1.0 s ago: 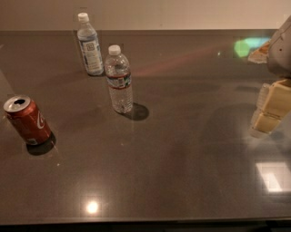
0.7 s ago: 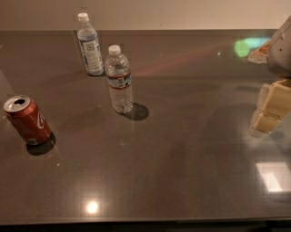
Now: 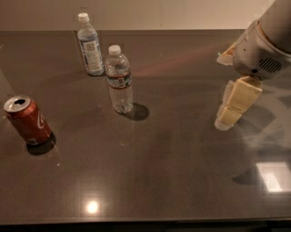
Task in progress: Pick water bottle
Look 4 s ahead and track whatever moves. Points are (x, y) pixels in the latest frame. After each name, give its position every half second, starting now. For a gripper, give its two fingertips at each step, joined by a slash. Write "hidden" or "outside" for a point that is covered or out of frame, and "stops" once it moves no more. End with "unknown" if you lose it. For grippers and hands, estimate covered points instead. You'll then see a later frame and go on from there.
clear water bottle with red-edged label: (119, 81) (119, 81) (119, 81) (119, 81) (119, 81) (119, 81) (120, 68) (122, 48) (124, 29)
robot gripper: (221, 127)/(219, 60) (191, 120)/(193, 58) (162, 112)/(167, 57) (138, 104)/(145, 56) (125, 96)/(134, 57) (112, 87)/(122, 58) (108, 68)/(119, 45) (109, 45)/(121, 24) (110, 22)/(122, 4)

